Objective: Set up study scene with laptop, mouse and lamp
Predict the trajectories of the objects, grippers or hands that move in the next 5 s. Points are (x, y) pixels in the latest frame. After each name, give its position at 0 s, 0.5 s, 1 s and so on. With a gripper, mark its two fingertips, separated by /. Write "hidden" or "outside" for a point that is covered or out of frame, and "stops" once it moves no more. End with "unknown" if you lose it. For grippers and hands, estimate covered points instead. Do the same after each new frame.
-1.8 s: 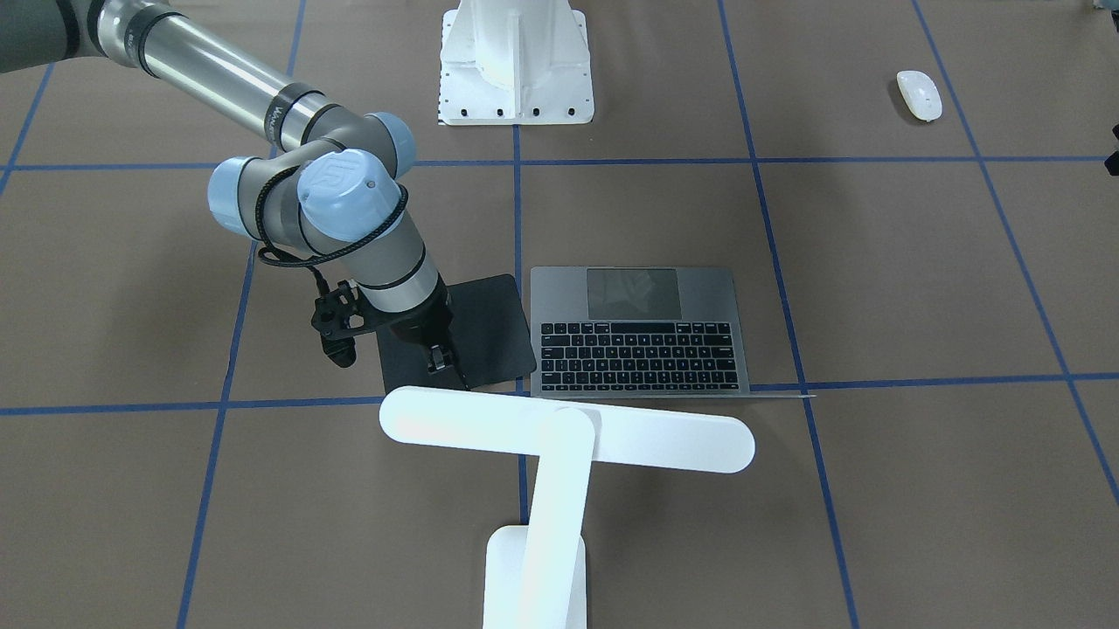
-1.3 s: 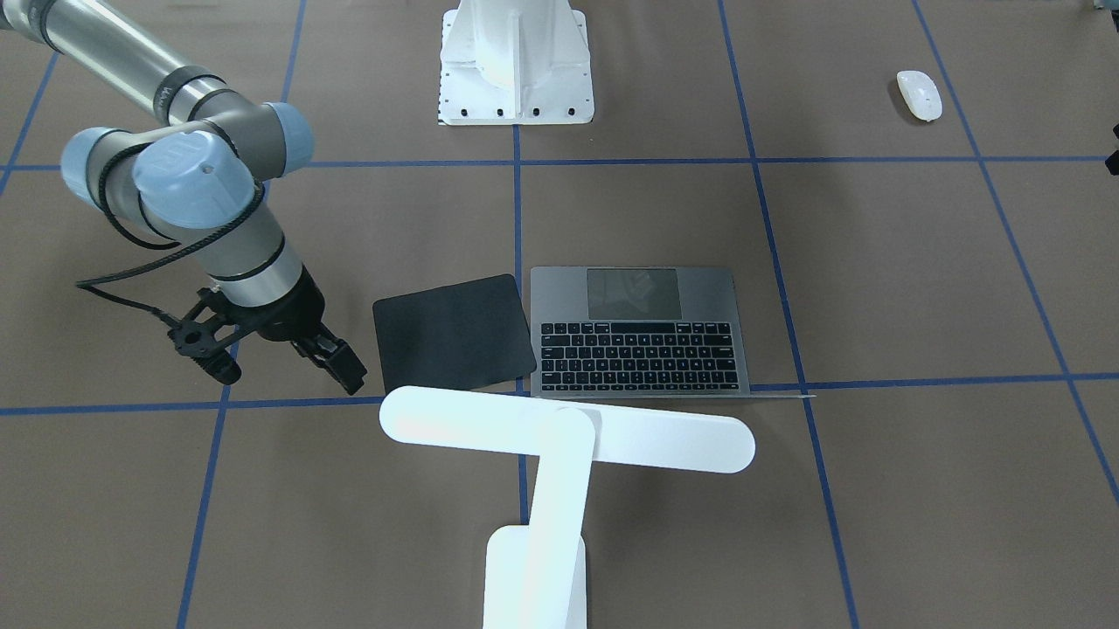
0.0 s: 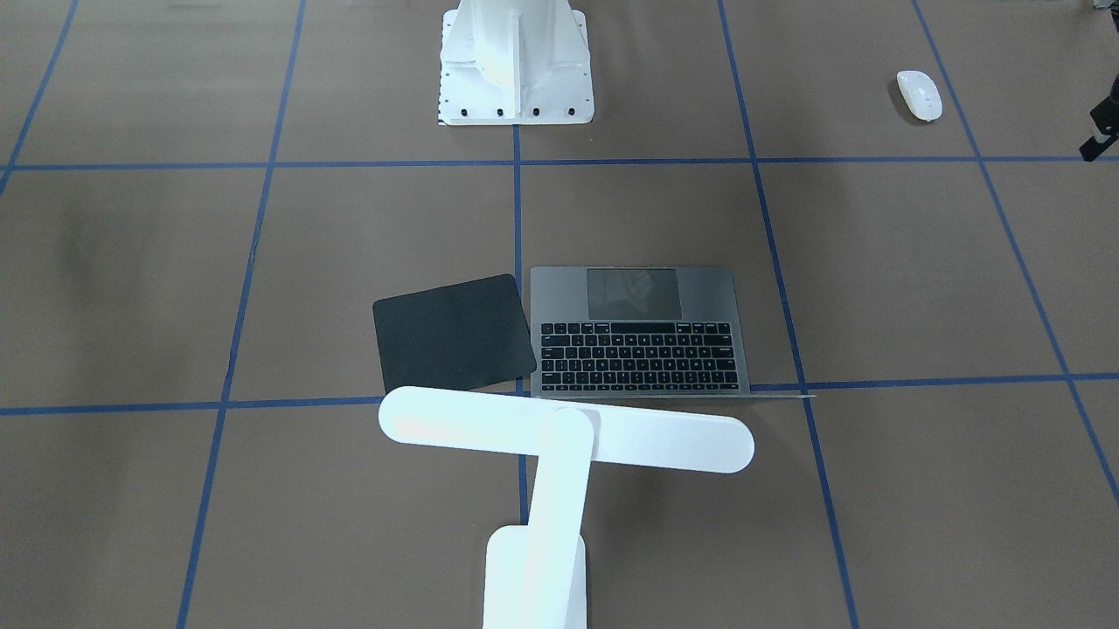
robot's left gripper: outside/(1091, 157) (1085, 136)/(1027, 121) (1056, 107)/(996, 97) (1059, 72)/(1000, 66) (1060, 56)/(1004, 53) (1058, 62)/(1001, 59) (1033, 85)/(977, 81) (1002, 104)/(948, 99) (977, 108)/(926, 108) (968, 93)/(917, 95) (967, 90)/(918, 90)

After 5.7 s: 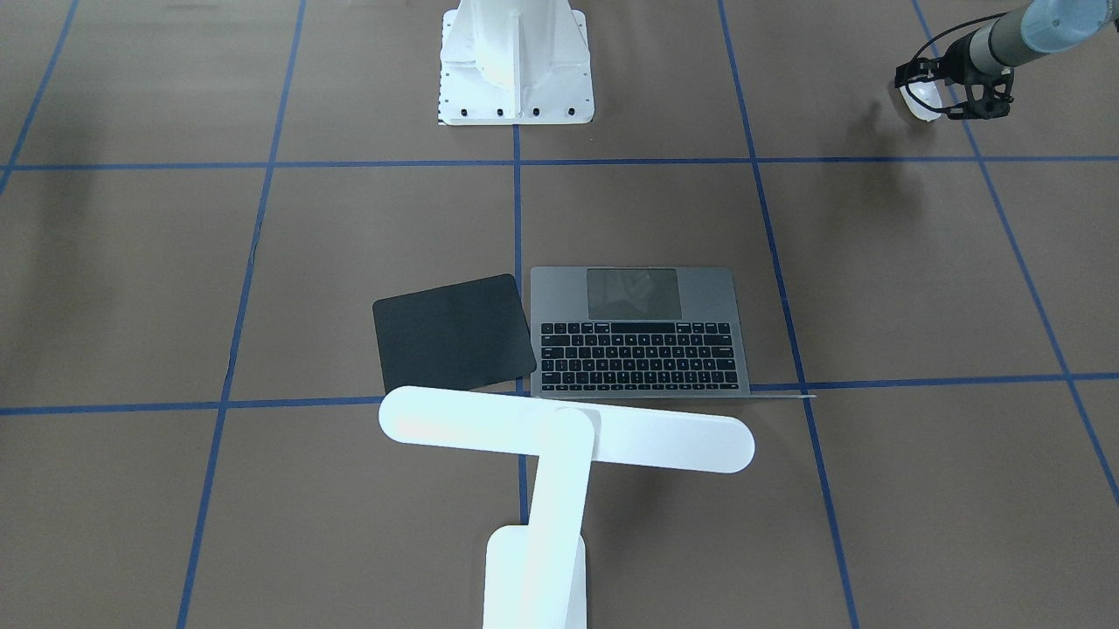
white computer mouse: (918, 94) (918, 94) (918, 94) (917, 94) (914, 93) (910, 91) (876, 88) (829, 83) (775, 109) (718, 144) (662, 180)
robot's left gripper: (943, 81)/(897, 83) (937, 77)/(891, 80) (934, 81)/(888, 84) (928, 82)/(890, 85) (924, 81)/(894, 82) (914, 76)/(884, 75) (884, 55)/(855, 53) (838, 58)/(808, 56) (777, 93)/(745, 93) (719, 128)/(685, 129) (659, 176)/(622, 177)

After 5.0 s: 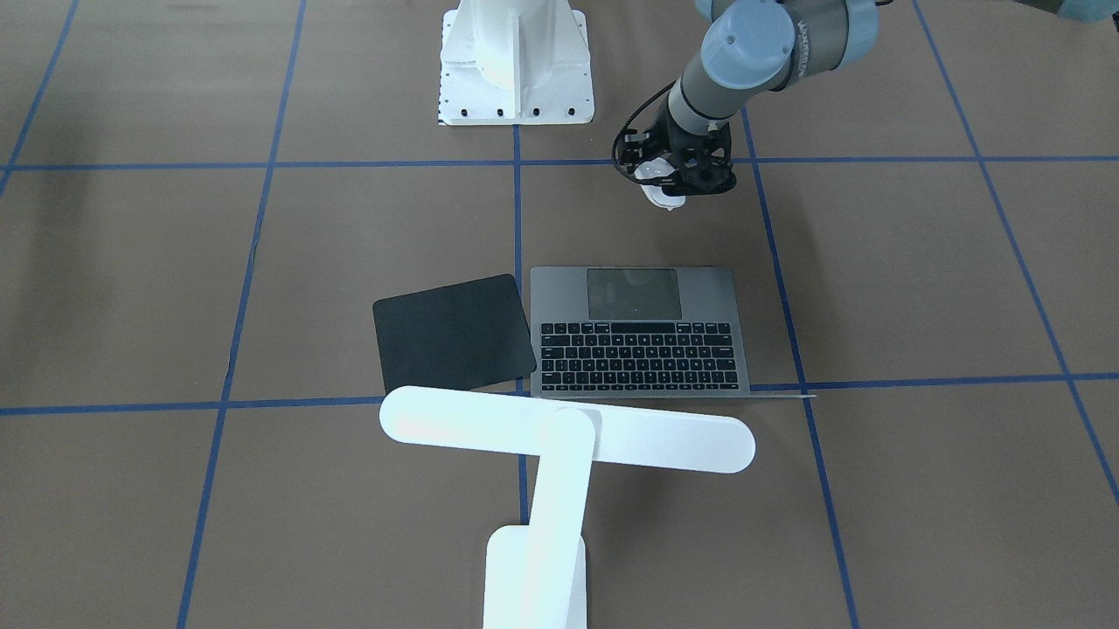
white computer mouse: (659, 182) (598, 227) (537, 272) (499, 304) (487, 322) (481, 331) stops
robot's left gripper: (657, 178)/(620, 180) (601, 219)/(562, 222) (546, 258)/(506, 262) (510, 291)/(468, 296) (500, 314)/(459, 319) (501, 315)/(457, 319) (502, 313)/(455, 317) (518, 319)/(453, 321) (636, 325)/(569, 319) (826, 311)/(755, 295) (1075, 309)/(994, 287)

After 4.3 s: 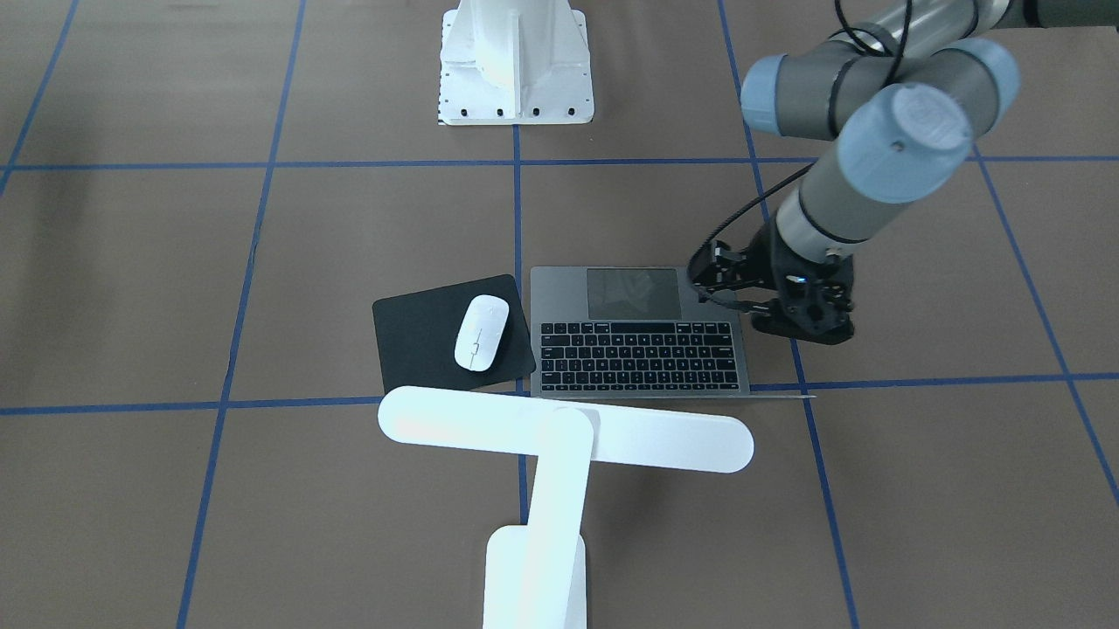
robot's left gripper: (756, 312)/(687, 299) (987, 316)/(910, 295) outside/(1113, 260) outside outside outside outside outside stops

